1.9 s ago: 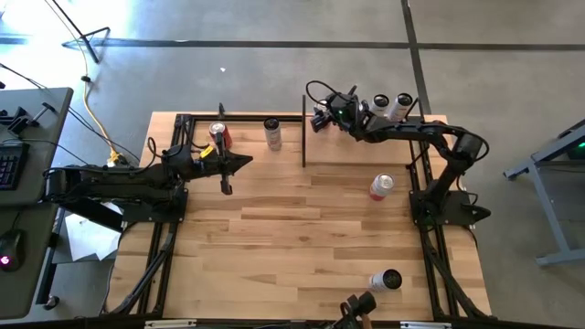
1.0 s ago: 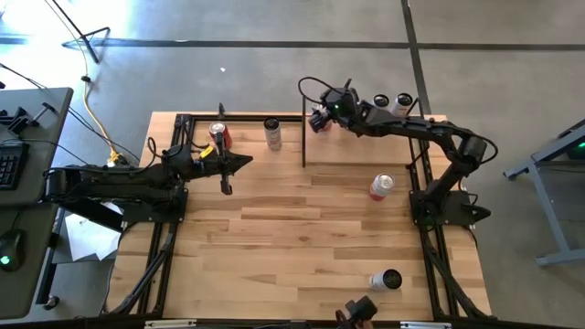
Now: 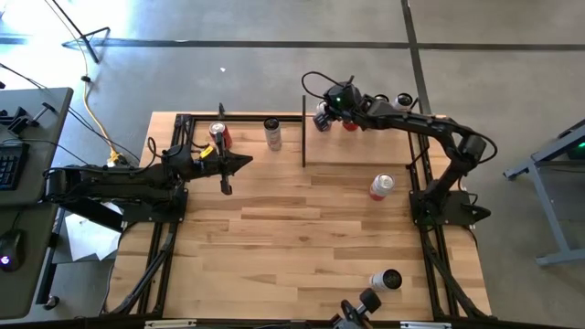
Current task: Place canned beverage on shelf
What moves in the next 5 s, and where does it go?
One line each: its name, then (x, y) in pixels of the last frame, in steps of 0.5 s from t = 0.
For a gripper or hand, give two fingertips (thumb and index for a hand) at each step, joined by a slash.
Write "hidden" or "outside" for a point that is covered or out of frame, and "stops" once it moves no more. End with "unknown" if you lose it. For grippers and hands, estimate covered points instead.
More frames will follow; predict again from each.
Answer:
white can with black lid: (272, 133) (272, 133) (272, 133) (272, 133) (272, 133) (272, 133) (272, 133) (272, 133) (273, 132) (283, 126) (317, 126)
hand on the left: outside outside outside outside outside (303, 327)/(306, 318) (291, 323)/(293, 310) (285, 322)/(295, 308) (288, 323)/(296, 312) outside outside
robot's right gripper: (325, 105)/(325, 105) (326, 107)/(326, 107) (329, 107)/(329, 107) (327, 105)/(327, 105) (306, 103)/(309, 98) (271, 129)/(276, 112) (266, 133)/(270, 116) (268, 134)/(272, 118) (269, 131)/(273, 119) (276, 124)/(280, 109) (312, 125)/(320, 110)

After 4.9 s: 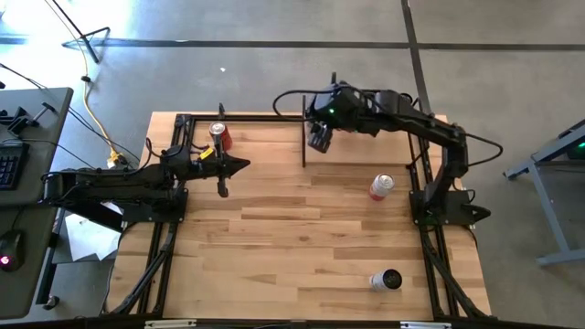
white can with black lid: (314, 124) (327, 133) (371, 143) (389, 138) stops
robot's right gripper: (309, 123)/(317, 108) (319, 133)/(327, 118) (364, 142)/(373, 129) (383, 138)/(393, 127) (391, 134)/(402, 124) (390, 130)/(401, 121) (391, 134)/(401, 125) (389, 134)/(400, 126) (390, 133)/(401, 126) (388, 134)/(403, 125) (387, 130)/(402, 120)

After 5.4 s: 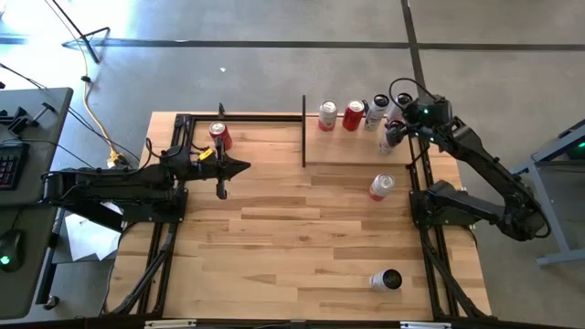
robot's right gripper: (386, 125)/(401, 115) (383, 108)/(396, 101) (371, 116)/(371, 115) (371, 151)/(371, 151) (385, 148)/(385, 148) (396, 144)/(396, 144) (378, 145)/(378, 145) (365, 147)/(365, 147) stops

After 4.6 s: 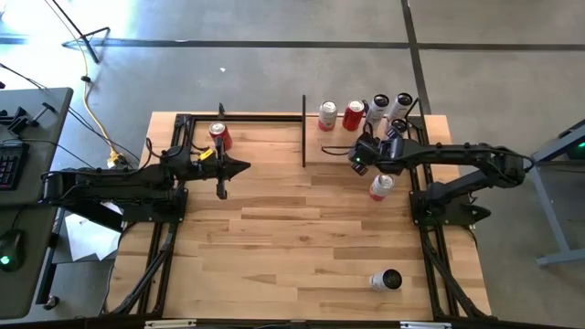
robot's right gripper: (369, 144)/(369, 144) (367, 145)/(367, 145) (368, 152)/(368, 152) (381, 144)/(381, 144) (387, 141)/(387, 141) (379, 143)/(379, 143) (387, 138)/(387, 138) (378, 143)/(378, 143) (381, 141)/(381, 141) (378, 143)/(378, 143) (375, 142)/(375, 142)

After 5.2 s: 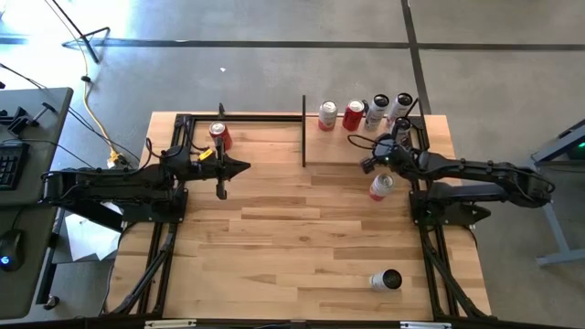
robot's right gripper: (372, 145)/(372, 145) (380, 140)/(380, 140) (378, 149)/(378, 149) (388, 146)/(388, 146) (391, 143)/(391, 143) (392, 141)/(392, 141) (393, 139)/(393, 139) (384, 143)/(384, 143) (372, 159)/(372, 159) (374, 228)/(382, 216) (385, 277)/(401, 264)

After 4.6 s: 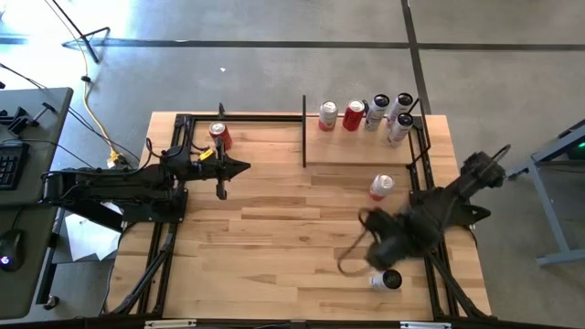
white can with black lid: (386, 280) (386, 280) (386, 280) (386, 280) (386, 280) (386, 280) (386, 280) (386, 279) hidden hidden (334, 179)
robot's right gripper: (376, 244)/(387, 230) (384, 278)/(401, 266) (382, 282)/(398, 270) (385, 283)/(401, 270) (382, 284)/(399, 272) (377, 279)/(394, 268) (386, 277)/(401, 264) (386, 279)/(402, 268) (385, 278)/(399, 267) (356, 253)/(365, 238) (336, 191)/(339, 176)

